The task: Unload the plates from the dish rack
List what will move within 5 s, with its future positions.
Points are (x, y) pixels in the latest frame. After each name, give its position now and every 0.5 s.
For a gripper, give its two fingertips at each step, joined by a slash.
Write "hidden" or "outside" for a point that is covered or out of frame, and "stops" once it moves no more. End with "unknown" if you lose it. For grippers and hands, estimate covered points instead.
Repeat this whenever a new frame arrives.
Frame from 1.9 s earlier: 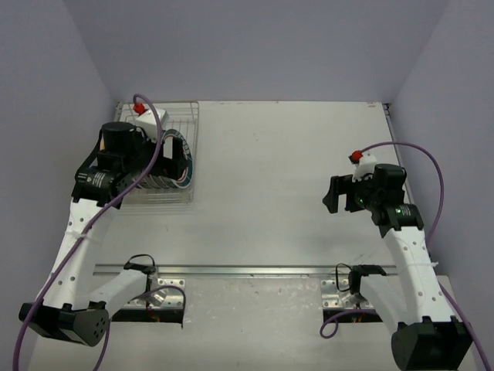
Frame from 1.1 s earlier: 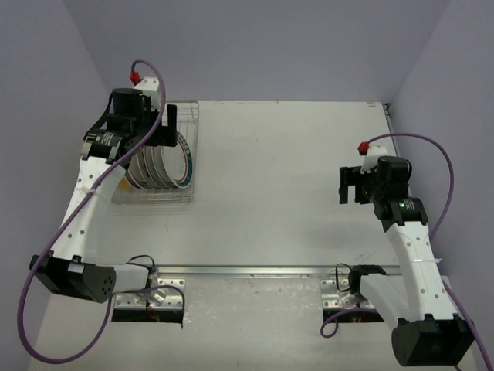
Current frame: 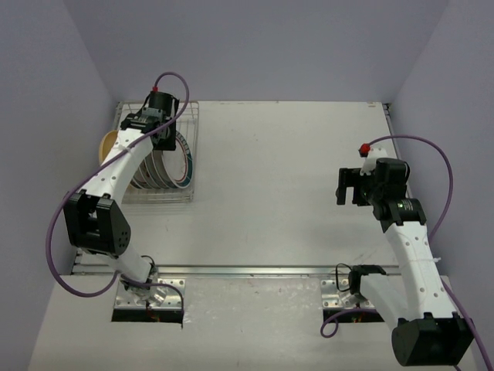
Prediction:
white plate with green and red rim: (177, 159) (177, 159) (170, 147) (202, 158) (234, 169) (245, 176) (248, 177) (269, 161) (303, 143) (306, 133) (305, 133)
robot's left gripper: (160, 147)/(167, 148) (165, 151)/(165, 151) (158, 137)/(158, 137) (170, 119)/(170, 119) (217, 153)/(217, 153) (225, 162)/(226, 162) (222, 158)/(230, 166) (174, 140)/(198, 145) (153, 130)/(182, 134) (139, 135)/(171, 137) (126, 137)/(157, 136)
robot's right gripper: (337, 192)/(365, 191) (337, 192)/(365, 191) (337, 192)/(364, 191) (324, 188)/(349, 184) (297, 166)/(307, 163) (276, 169)/(283, 164) (272, 171)/(272, 171) (314, 153)/(314, 153) (328, 143)/(328, 143) (318, 137)/(323, 144) (320, 137)/(336, 150)

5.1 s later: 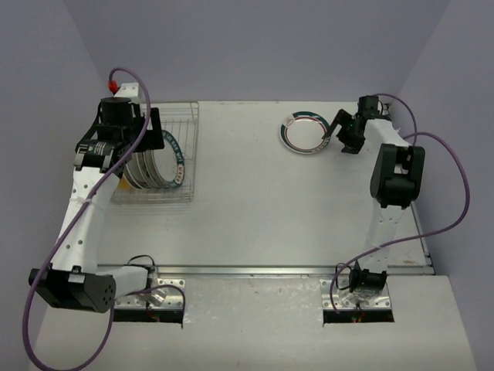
white plate with lettered green rim: (168, 159) (168, 159) (168, 159) (168, 159) (168, 159) (169, 153) (188, 144) (206, 138) (233, 172) (254, 163) (287, 141)
robot's left gripper: (129, 138)/(157, 137) (151, 136)/(161, 136) (150, 141)/(161, 141) (152, 146)/(157, 146) (153, 151)/(154, 151) (146, 146)/(146, 146) (137, 123)/(137, 123) (186, 130)/(186, 130) (211, 155)/(211, 155) (207, 154)/(218, 163) (176, 138)/(203, 149)
robot's right gripper: (323, 137)/(340, 149) (334, 148)/(356, 155) (335, 157)/(359, 163) (333, 161)/(357, 167) (332, 162)/(355, 168) (330, 161)/(353, 168) (327, 161)/(348, 167) (292, 160)/(303, 157) (262, 161)/(270, 154) (259, 164)/(259, 164) (323, 141)/(323, 141)

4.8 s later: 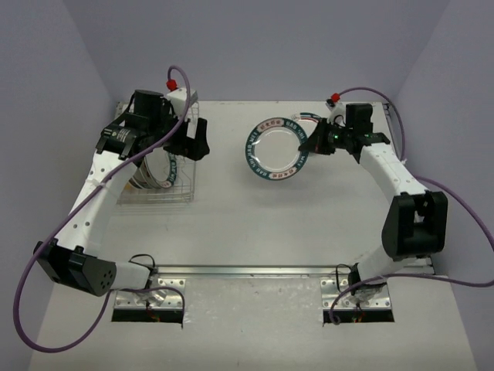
white plate with lettered green rim: (277, 148) (298, 132) (310, 126) (308, 131) stops
white plate with lettered green rim: (161, 159) (161, 159) (161, 159) (161, 159) (161, 159) (161, 159) (161, 159) (161, 159) (159, 156) (152, 135) (171, 131)
robot's left gripper: (184, 140)/(209, 151) (170, 142)/(197, 152) (166, 148)/(195, 157) (157, 146)/(187, 153) (141, 143)/(173, 147) (135, 144)/(155, 145) (142, 146)/(153, 146) (141, 149)/(150, 149) (147, 151)/(147, 151) (132, 126)/(132, 126) (169, 118)/(169, 118)
robot's right gripper: (300, 148)/(300, 148) (330, 126)/(330, 126) (326, 132)/(326, 132) (325, 132)/(335, 140) (313, 133)/(330, 139) (317, 128)/(341, 132) (323, 161)/(349, 163) (323, 160)/(349, 162) (321, 161)/(347, 162) (318, 161)/(343, 163) (298, 155)/(313, 152)

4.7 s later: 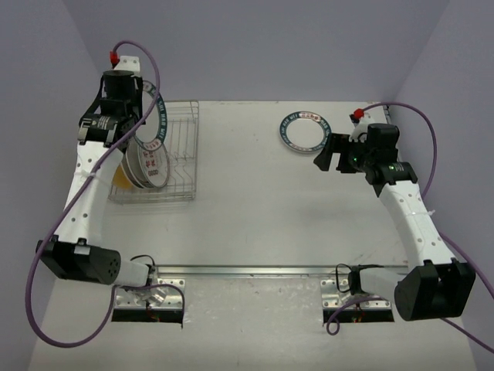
white plate with lettered green rim: (149, 116) (185, 142) (222, 168) (250, 164) (290, 138) (310, 125) (311, 131) (305, 131) stops
robot's left gripper: (129, 112)/(129, 112) (190, 135)/(190, 135) (210, 159)/(210, 159) (192, 149)/(213, 158) (169, 137)/(196, 144) (157, 133)/(186, 138) (148, 130)/(179, 135) (121, 131)/(155, 133) (135, 142)/(154, 144) (137, 148)/(148, 148) (140, 147)/(143, 147)
robot's right gripper: (315, 160)/(339, 162) (285, 158)/(296, 154) (254, 162)/(262, 156) (268, 158)/(268, 158) (329, 133)/(329, 133) (328, 128)/(328, 128) (322, 125)/(336, 135) (316, 134)/(337, 139) (313, 126)/(338, 129) (315, 143)/(340, 145) (314, 143)/(339, 145)

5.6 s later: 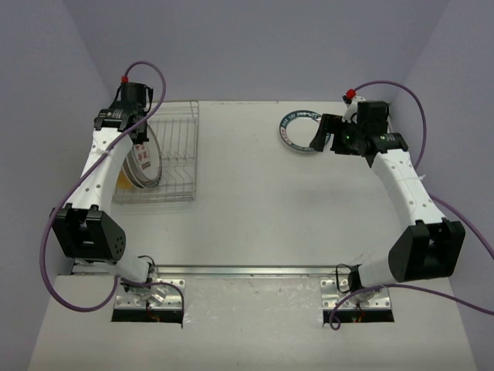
white plate with red characters: (146, 151) (153, 127) (205, 146) (227, 157) (264, 133) (290, 125) (312, 128) (308, 130) stops
robot's left gripper: (130, 139)/(130, 139) (122, 108)/(122, 108) (182, 135)/(182, 135) (192, 147)/(192, 147) (162, 134)/(188, 139) (138, 130)/(169, 129) (133, 135)/(164, 133) (115, 135)/(149, 131) (122, 141)/(140, 141) (126, 145)/(139, 145) (126, 144)/(138, 144)
robot's right gripper: (312, 145)/(336, 148) (304, 139)/(325, 141) (258, 151)/(271, 143) (240, 151)/(242, 150) (270, 134)/(270, 134) (334, 122)/(334, 122) (328, 129)/(332, 132) (329, 126)/(350, 135) (319, 130)/(344, 132) (316, 146)/(341, 146) (315, 148)/(340, 148)

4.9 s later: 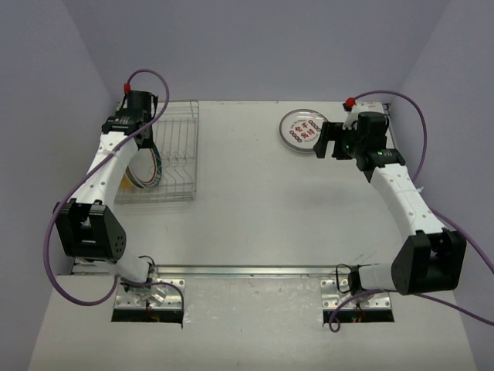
white plate with green and red rim: (144, 159) (144, 159) (144, 158) (144, 157) (134, 139) (159, 125) (212, 165) (222, 173) (261, 145) (296, 119) (309, 122)
robot's left gripper: (126, 144)/(138, 144) (123, 144)/(133, 144) (126, 145)/(134, 146) (129, 146)/(129, 146) (117, 127)/(117, 127) (146, 116)/(146, 116) (197, 154)/(197, 154) (201, 157)/(201, 157) (169, 142)/(195, 149) (144, 138)/(174, 137) (139, 139)/(171, 138)
robot's right gripper: (315, 147)/(340, 147) (314, 148)/(339, 148) (314, 148)/(338, 148) (313, 147)/(338, 147) (312, 148)/(336, 148) (296, 147)/(315, 145) (256, 159)/(269, 152) (243, 167)/(246, 165) (265, 160)/(265, 160) (319, 122)/(319, 122) (325, 129)/(325, 130)

